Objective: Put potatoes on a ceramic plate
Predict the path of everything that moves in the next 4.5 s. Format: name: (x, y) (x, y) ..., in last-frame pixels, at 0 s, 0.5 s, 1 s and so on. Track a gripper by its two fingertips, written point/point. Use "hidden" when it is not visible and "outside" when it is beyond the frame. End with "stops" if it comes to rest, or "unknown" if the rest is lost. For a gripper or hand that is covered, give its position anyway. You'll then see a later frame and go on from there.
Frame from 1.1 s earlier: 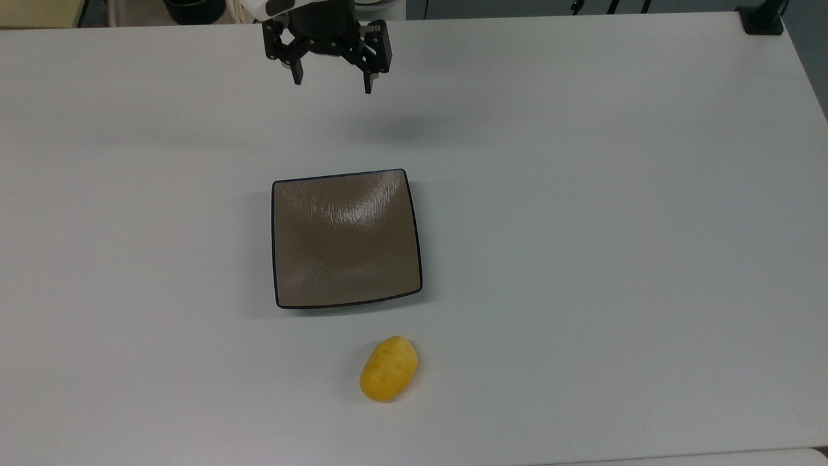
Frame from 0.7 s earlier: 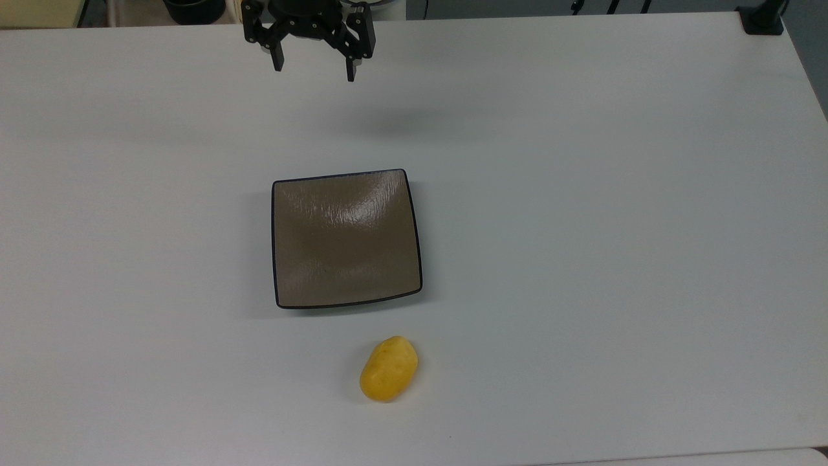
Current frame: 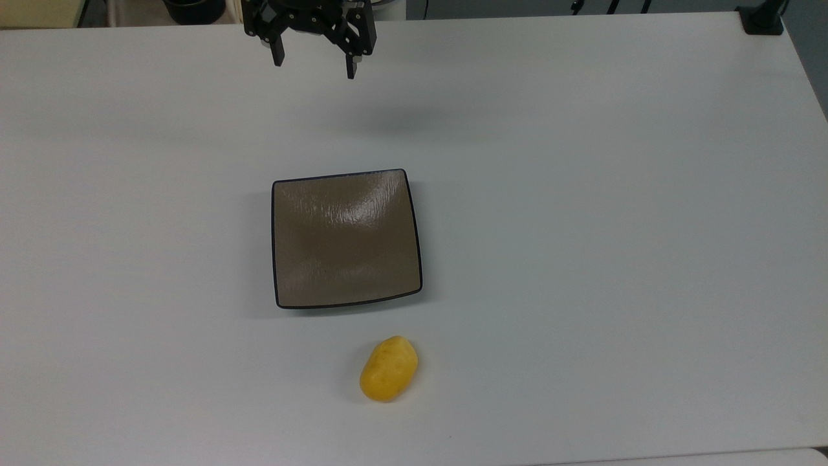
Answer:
yellow potato: (389, 369) (389, 369) (389, 369) (389, 369) (389, 369) (389, 369) (388, 369) (381, 355) (366, 294) (352, 245)
gripper: (284, 64)/(349, 75) (315, 139)/(381, 154) (336, 201)/(398, 226) (352, 272)/(409, 301) (366, 325)/(419, 354) (366, 347)/(417, 375) (371, 360)/(406, 378) (367, 354)/(406, 373) (349, 284)/(388, 301) (335, 244)/(386, 268)

